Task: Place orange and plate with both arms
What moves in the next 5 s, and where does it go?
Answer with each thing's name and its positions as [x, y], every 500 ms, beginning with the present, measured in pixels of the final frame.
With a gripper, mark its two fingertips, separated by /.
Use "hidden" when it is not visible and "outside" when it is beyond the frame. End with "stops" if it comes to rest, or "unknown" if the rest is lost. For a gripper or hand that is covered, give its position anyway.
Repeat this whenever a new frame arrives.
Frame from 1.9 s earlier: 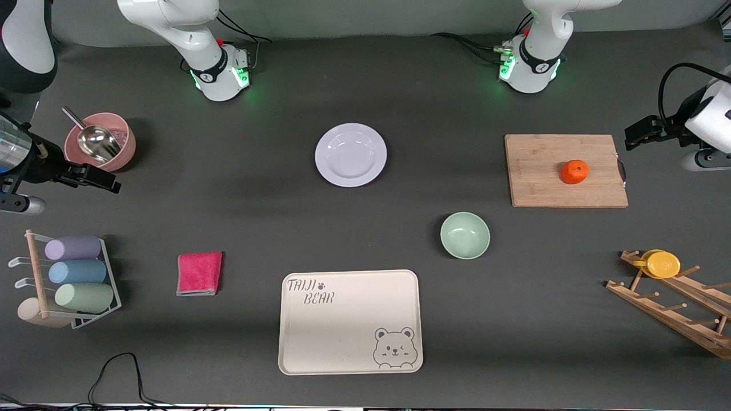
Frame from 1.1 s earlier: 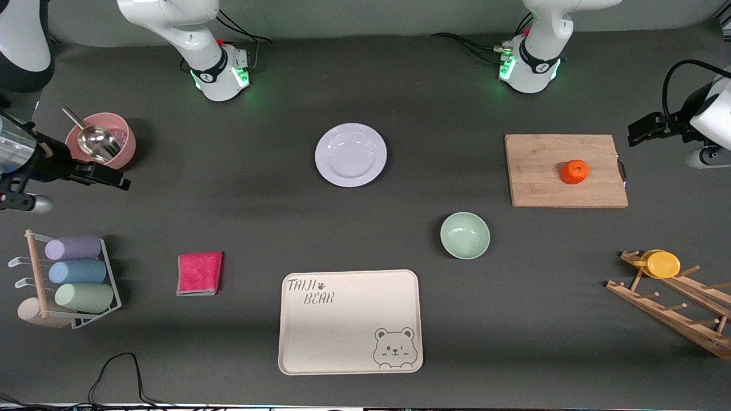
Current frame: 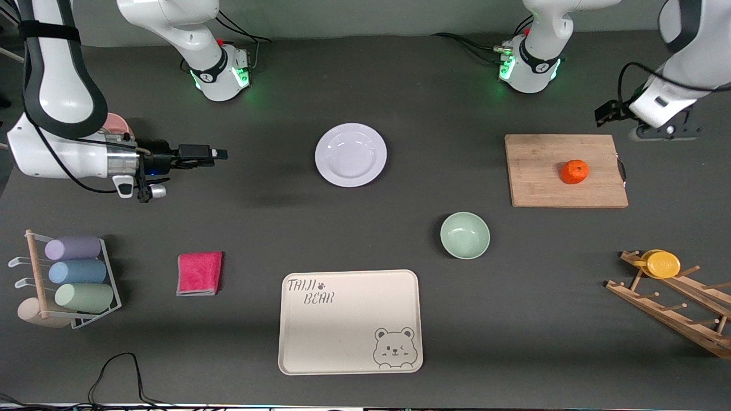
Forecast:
orange: [574, 171] [574, 171] [574, 171] [574, 171] [574, 171] [574, 171] [613, 170] [649, 151] [589, 144] hidden hidden
robot's left gripper: [600, 123]/[639, 122] [576, 144]/[609, 144] [571, 157]/[603, 157] [565, 168]/[596, 167] [563, 171]/[592, 169] [566, 172]/[586, 171] [597, 170]/[621, 169] [643, 147]/[675, 146] [590, 146]/[620, 146] [457, 146]/[484, 142] [361, 150]/[383, 145]
robot's right gripper: [214, 162]/[227, 155] [239, 163]/[250, 156] [271, 169]/[279, 160] [287, 168]/[297, 158] [287, 170]/[296, 159] [286, 171]/[295, 159] [285, 171]/[294, 159] stops

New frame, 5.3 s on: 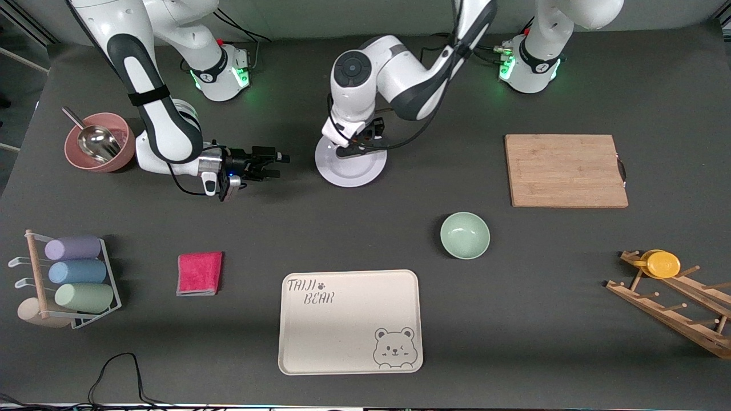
orange: hidden hidden [355, 152] [355, 152] [355, 152] [355, 152] [355, 152] [357, 154] [360, 158] [366, 167] [373, 180]
pale lavender plate: [351, 154] [351, 154] [351, 154] [351, 154] [351, 154] [351, 154] [351, 154] [353, 154] [356, 155] [358, 165] [360, 178]
robot's left gripper: [345, 144]/[366, 140] [339, 149]/[358, 145] [337, 151]/[362, 146] [347, 161]/[378, 153] [458, 187]/[496, 178] [602, 181]/[648, 174] [660, 159]/[712, 152] [628, 163]/[678, 160] [623, 169]/[672, 167] [622, 174]/[670, 172] [621, 176]/[669, 174]
robot's right gripper: [281, 173]/[290, 159] [281, 173]/[290, 159] [281, 172]/[291, 159] [282, 171]/[291, 159] [288, 166]/[296, 157] [301, 165]/[312, 157] [313, 162]/[324, 155] [321, 161]/[324, 158] [325, 160]/[326, 159] [328, 165]/[329, 164] [330, 180]/[331, 179]

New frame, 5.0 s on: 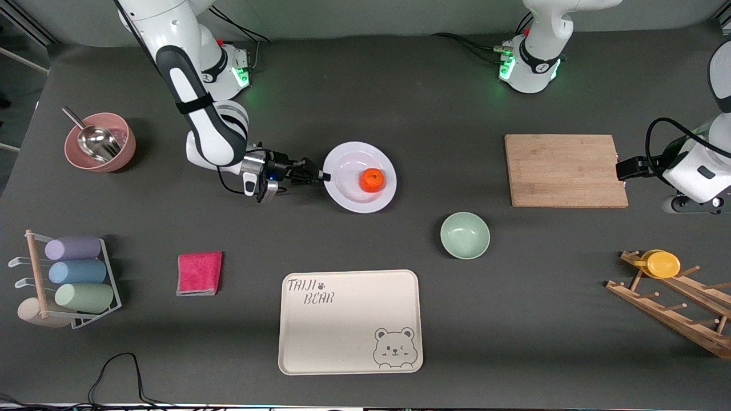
orange: [372, 179] [376, 204] [377, 255] [377, 305] [370, 322] stops
pale lavender plate: [360, 177] [363, 202] [361, 252] [361, 301] [356, 318] stops
robot's right gripper: [330, 179]/[330, 178] [330, 197]/[331, 197] [324, 255]/[324, 254] [321, 308]/[321, 307] [320, 321]/[321, 321] [322, 320]/[322, 319] [312, 317]/[319, 315] [290, 315]/[304, 311] [232, 291]/[256, 286] [163, 241]/[200, 234] [134, 214]/[178, 207]

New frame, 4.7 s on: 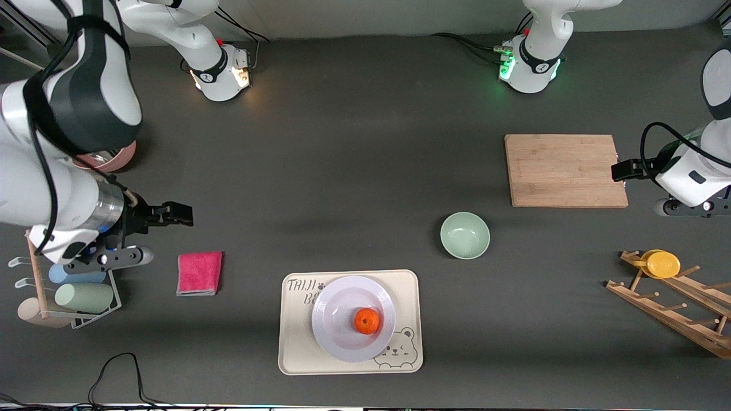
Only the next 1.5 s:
robot's left gripper: [617, 177]/[663, 175] [625, 161]/[673, 159] [629, 139]/[678, 137] [627, 138]/[676, 136]
robot's right gripper: [149, 229]/[190, 222] [130, 210]/[174, 204] [122, 198]/[165, 193] [99, 182]/[138, 180]

